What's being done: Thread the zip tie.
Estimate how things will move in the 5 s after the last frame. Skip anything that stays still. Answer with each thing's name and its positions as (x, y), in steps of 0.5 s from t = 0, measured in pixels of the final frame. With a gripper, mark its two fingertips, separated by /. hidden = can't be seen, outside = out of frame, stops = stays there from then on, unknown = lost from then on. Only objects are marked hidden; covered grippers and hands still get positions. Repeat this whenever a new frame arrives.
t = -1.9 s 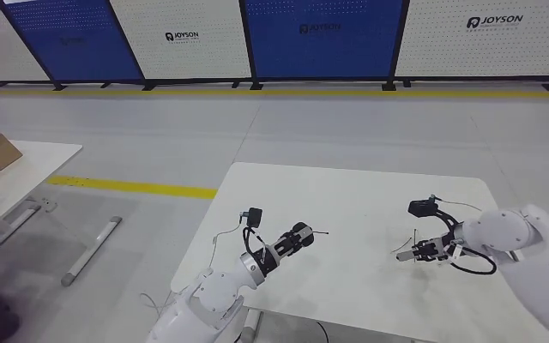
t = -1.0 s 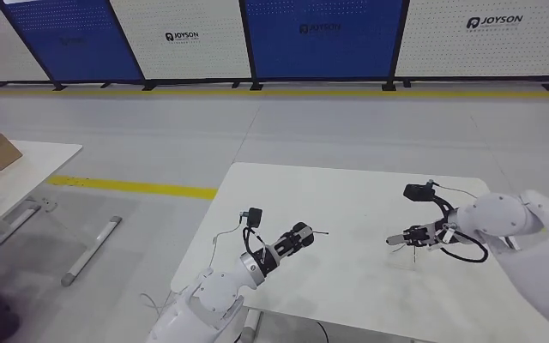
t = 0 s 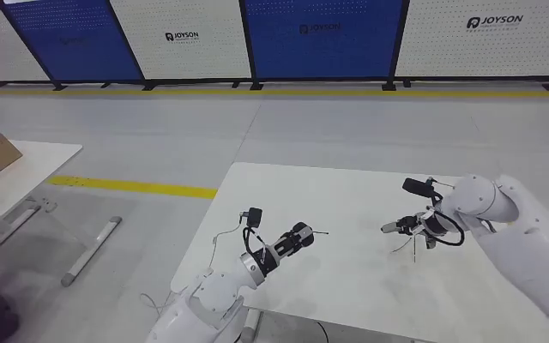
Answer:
robot's right gripper: (380, 230)/(425, 241) (379, 230)/(424, 242) (377, 230)/(421, 241) (391, 237)/(412, 243) (394, 240)/(413, 245) (393, 243)/(406, 246) (391, 244)/(407, 249) stops

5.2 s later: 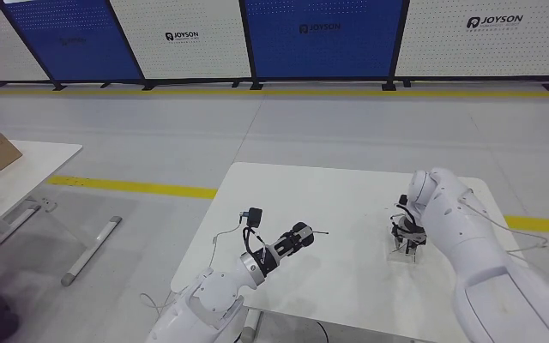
robot's right gripper: (394, 247)/(407, 252) (394, 245)/(407, 250) (392, 245)/(408, 252) (397, 247)/(404, 249) (395, 247)/(410, 253) (396, 247)/(407, 251) (399, 249)/(407, 252) (399, 248)/(409, 252) (400, 249)/(410, 253) (407, 251)/(407, 252) (401, 247)/(401, 247)

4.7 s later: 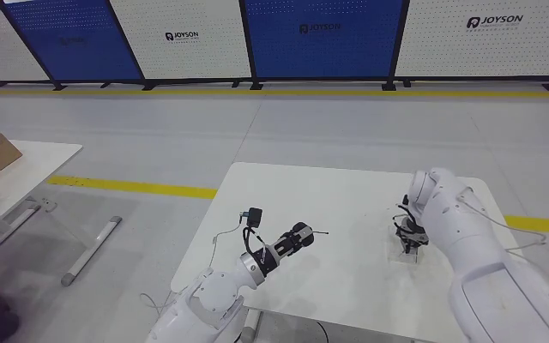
robot's right gripper: (405, 250)/(405, 250) (402, 245)/(402, 245) (399, 245)/(409, 249) (400, 248)/(408, 251) (402, 250)/(409, 253) (406, 248)/(406, 248) (397, 247)/(417, 254) (401, 249)/(414, 253) (405, 252)/(411, 254) (409, 251)/(409, 251) (402, 241)/(403, 242)

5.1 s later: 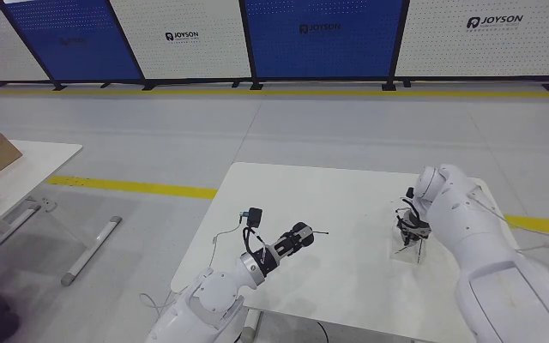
black zip tie: (407, 245) (407, 246) (407, 246) (409, 245) (410, 244) (409, 244) (410, 245) (409, 244) (406, 239) (413, 234) (411, 235)
robot's right gripper: (403, 242)/(404, 242) (399, 245)/(410, 249) (401, 248)/(410, 252) (406, 249)/(406, 250) (407, 247)/(408, 247) (402, 247)/(413, 251) (403, 250)/(414, 253) (408, 249)/(409, 249) (402, 244)/(403, 244) (409, 238)/(409, 239) (408, 237)/(410, 238)

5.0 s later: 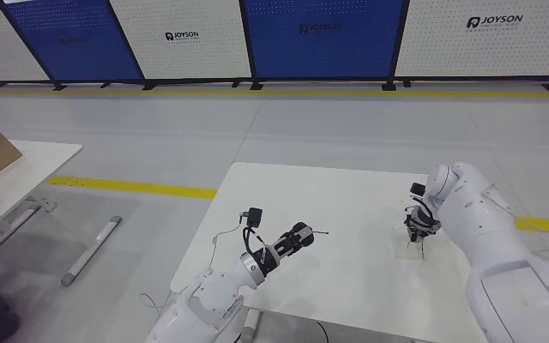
robot's right gripper: (408, 237)/(410, 238) (394, 229)/(423, 240) (396, 226)/(421, 236) (403, 213)/(427, 224) (379, 225)/(409, 225) (391, 215)/(421, 219) (388, 213)/(418, 213) (397, 221)/(425, 221) (398, 223)/(435, 224) (388, 225)/(430, 227) (386, 222)/(425, 226)

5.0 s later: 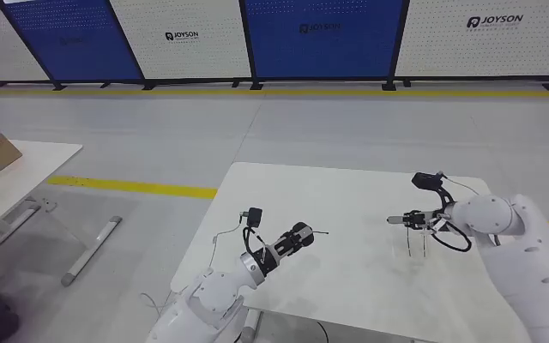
black zip tie: (408, 240) (408, 240) (408, 240) (408, 240) (408, 240) (407, 240) (407, 239) (412, 238) (421, 232) (420, 233) (424, 219)
robot's right gripper: (386, 222)/(425, 226) (384, 234)/(423, 231) (391, 232)/(425, 235) (400, 237)/(418, 240) (398, 236)/(417, 239) (399, 239)/(412, 240) (405, 237)/(405, 237) (407, 235)/(407, 235) (418, 228)/(419, 229) (417, 230)/(418, 230) (420, 214)/(420, 215)

